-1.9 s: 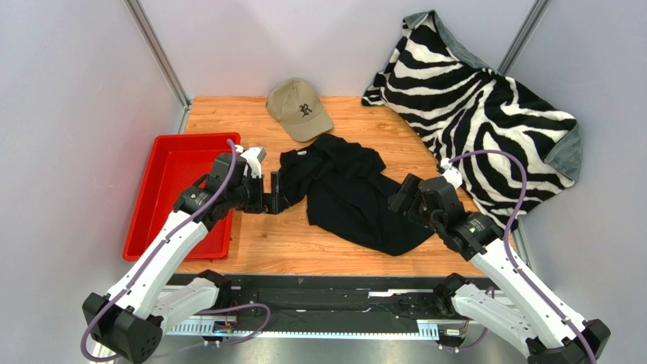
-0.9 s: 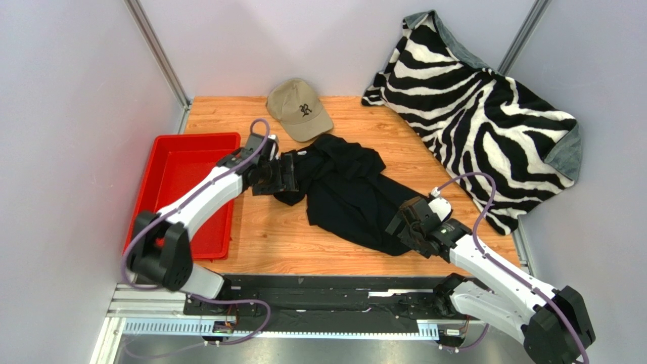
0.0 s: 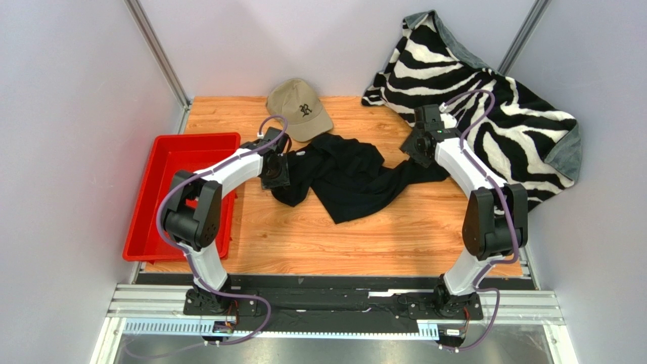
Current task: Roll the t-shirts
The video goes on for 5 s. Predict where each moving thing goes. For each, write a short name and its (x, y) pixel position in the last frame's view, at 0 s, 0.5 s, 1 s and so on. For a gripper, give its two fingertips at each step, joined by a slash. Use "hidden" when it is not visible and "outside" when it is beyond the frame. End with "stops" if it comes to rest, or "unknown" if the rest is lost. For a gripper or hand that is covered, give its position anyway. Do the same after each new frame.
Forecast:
black t-shirt: (353, 176) (353, 176) (353, 176) (349, 172) (360, 192) (364, 197) (366, 197) (369, 197) (360, 191) (352, 185) (352, 185)
robot's left gripper: (274, 189)/(285, 188) (272, 192)/(285, 189) (266, 199)/(281, 196) (273, 186)/(273, 186) (250, 135)/(250, 135) (311, 201)/(326, 204) (303, 220)/(321, 221) (314, 230)/(329, 227) (285, 169)/(285, 169) (277, 169)/(277, 169) (278, 170)/(278, 170)
robot's right gripper: (405, 152)/(417, 160) (356, 212)/(377, 218) (357, 216)/(360, 217) (386, 188)/(386, 188) (443, 167)/(443, 167) (436, 185)/(436, 185) (433, 194)/(433, 194) (431, 198)/(431, 198) (426, 200)/(426, 200) (392, 222)/(409, 228) (385, 229)/(399, 238)

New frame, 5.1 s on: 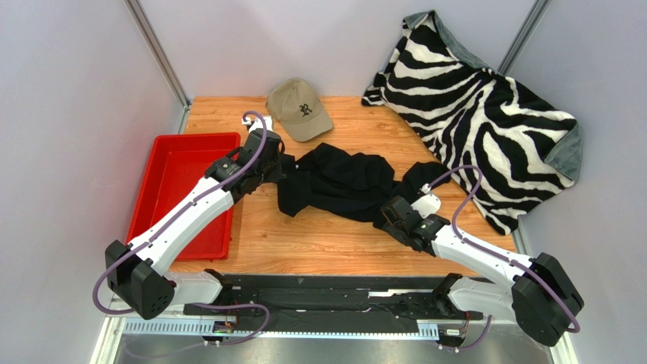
black t-shirt: (352, 185) (349, 177) (350, 197) (350, 197) (349, 197) (347, 197) (346, 199) (346, 199) (344, 198) (341, 193) (332, 166)
robot's left gripper: (277, 170)/(277, 170) (259, 153)/(259, 153) (261, 173)/(261, 173) (265, 176)/(265, 176) (266, 177)/(266, 177) (264, 180)/(264, 180) (256, 186)/(256, 186) (258, 189)/(258, 189) (258, 189)/(258, 189) (258, 175)/(258, 175) (248, 127)/(248, 127)
robot's right gripper: (389, 225)/(398, 231) (441, 205)/(441, 205) (418, 232)/(430, 244) (397, 258)/(407, 265) (400, 241)/(412, 249) (410, 219)/(410, 219) (408, 241)/(409, 242) (403, 253)/(412, 258) (401, 244)/(410, 250) (413, 214)/(413, 214) (463, 173)/(463, 173)

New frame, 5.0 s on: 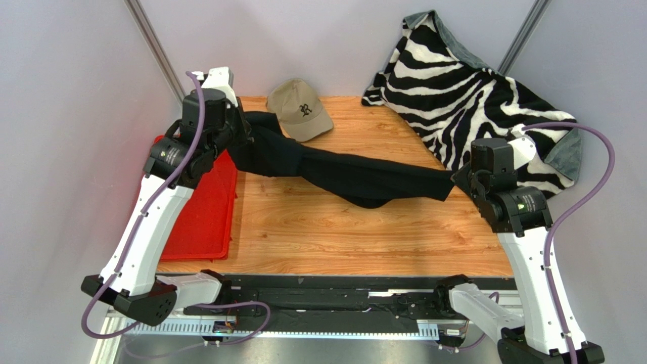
black t-shirt: (332, 165) (331, 160) (329, 158) (323, 144) (329, 82) (327, 122) (334, 196) (337, 190) (335, 186) (336, 181) (337, 179)
robot's left gripper: (248, 127)/(248, 127) (237, 115)/(237, 115) (187, 101)/(187, 101) (228, 47)/(228, 47) (225, 9)/(225, 9) (234, 134)/(234, 134) (253, 230)/(253, 230) (258, 226)/(258, 226) (238, 221)/(238, 221) (246, 204)/(246, 204) (251, 209)/(251, 209)
robot's right gripper: (463, 173)/(463, 173) (476, 149)/(476, 149) (543, 129)/(543, 129) (480, 75)/(480, 75) (489, 34)/(489, 34) (447, 155)/(447, 155) (425, 246)/(425, 246) (457, 246)/(457, 246) (444, 244)/(444, 244) (447, 209)/(447, 209) (476, 216)/(476, 216)

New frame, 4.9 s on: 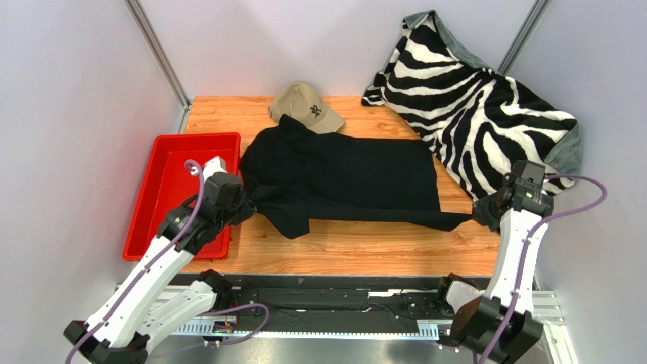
black t-shirt: (337, 178) (339, 182) (339, 184) (339, 184) (339, 184) (339, 184) (339, 184) (339, 184) (339, 184) (339, 184) (346, 188)
robot's left gripper: (252, 205)/(252, 205) (248, 211)/(248, 211) (262, 192)/(262, 192) (263, 193)/(263, 193) (259, 190)/(274, 184) (272, 196)/(272, 196) (279, 209)/(279, 209) (284, 188)/(284, 188) (282, 184)/(284, 183) (275, 204)/(278, 202) (278, 207)/(280, 206)
robot's right gripper: (475, 216)/(475, 216) (462, 223)/(462, 223) (442, 212)/(442, 212) (443, 207)/(443, 207) (436, 196)/(450, 210) (434, 223)/(440, 228) (420, 221)/(426, 226) (419, 202)/(425, 206) (422, 197)/(430, 203) (426, 223)/(438, 234) (432, 237)/(432, 237)

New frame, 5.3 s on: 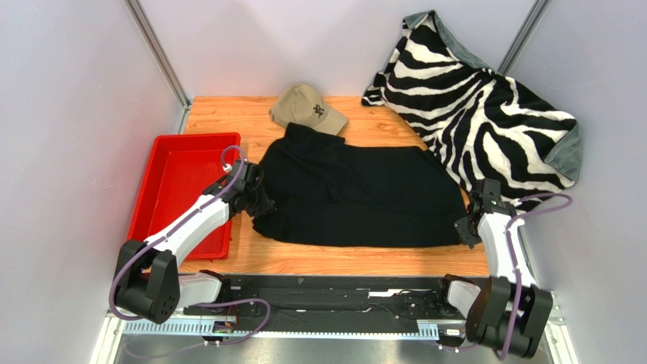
robot's left gripper: (271, 210)/(274, 208) (254, 214)/(259, 211) (256, 192)/(264, 187) (259, 188)/(263, 187) (261, 178)/(261, 178) stops
robot's right gripper: (462, 240)/(462, 240) (430, 208)/(445, 221) (343, 177)/(360, 178) (326, 182)/(342, 179) (324, 190)/(338, 188) (320, 193)/(332, 192) (327, 192)/(327, 192) (343, 192)/(344, 192) (318, 187)/(330, 189) (323, 189)/(333, 191) (328, 190)/(328, 190)

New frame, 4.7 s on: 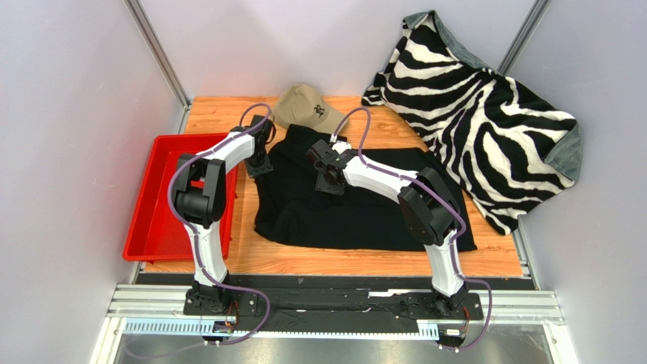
robot's left gripper: (260, 180)/(260, 180) (259, 179)/(259, 179) (257, 175)/(257, 175) (254, 168)/(257, 168) (250, 205)/(258, 201) (263, 209)/(271, 205) (258, 215)/(258, 215) (246, 204)/(246, 204) (246, 216)/(253, 213) (284, 190)/(290, 190) (290, 193)/(301, 194)
robot's right gripper: (324, 190)/(332, 191) (337, 192)/(337, 192) (358, 197)/(358, 197) (362, 213)/(362, 213) (357, 211)/(357, 211) (352, 203)/(352, 203) (348, 192)/(348, 192) (348, 187)/(348, 187) (339, 221)/(339, 221) (341, 232)/(341, 232) (343, 233)/(343, 233)

